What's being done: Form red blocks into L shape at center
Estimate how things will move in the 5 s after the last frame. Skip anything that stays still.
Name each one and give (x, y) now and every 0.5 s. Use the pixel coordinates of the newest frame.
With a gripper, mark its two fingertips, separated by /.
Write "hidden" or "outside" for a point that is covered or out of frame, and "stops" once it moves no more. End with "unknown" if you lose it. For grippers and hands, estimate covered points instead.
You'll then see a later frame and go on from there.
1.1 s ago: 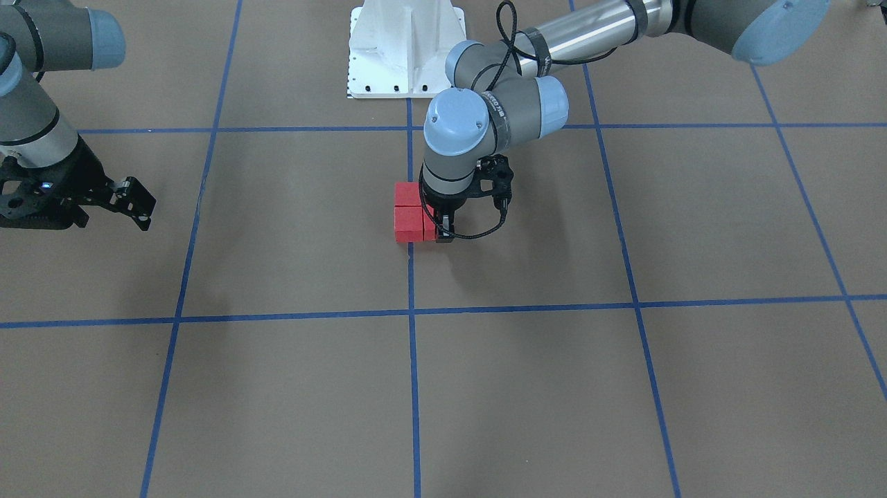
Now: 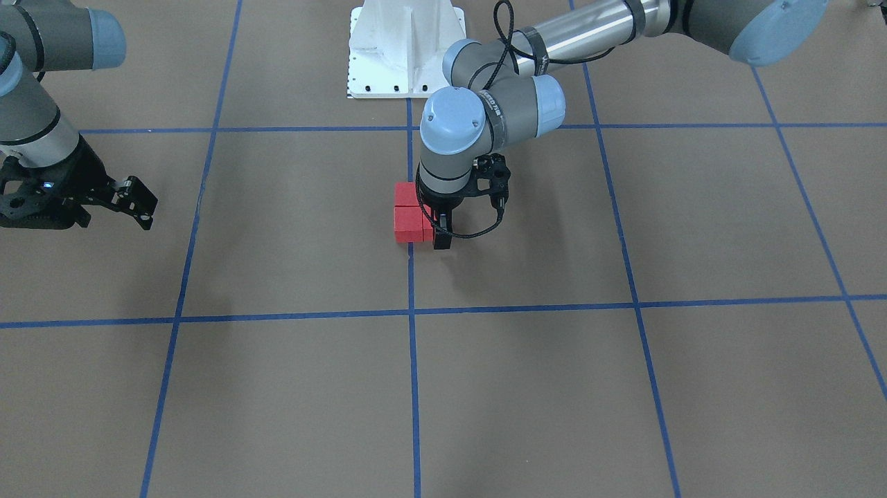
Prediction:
robot's left gripper: (436, 202)/(438, 244) (438, 196)/(440, 239) (474, 162)/(470, 204) (597, 154)/(580, 191) (775, 166)/(743, 194) outside/(871, 185) outside outside outside stops
robot's right gripper: (147, 226)/(89, 224) (148, 226)/(90, 224) (142, 227)/(84, 224) (96, 223)/(37, 221) outside outside outside outside outside outside outside

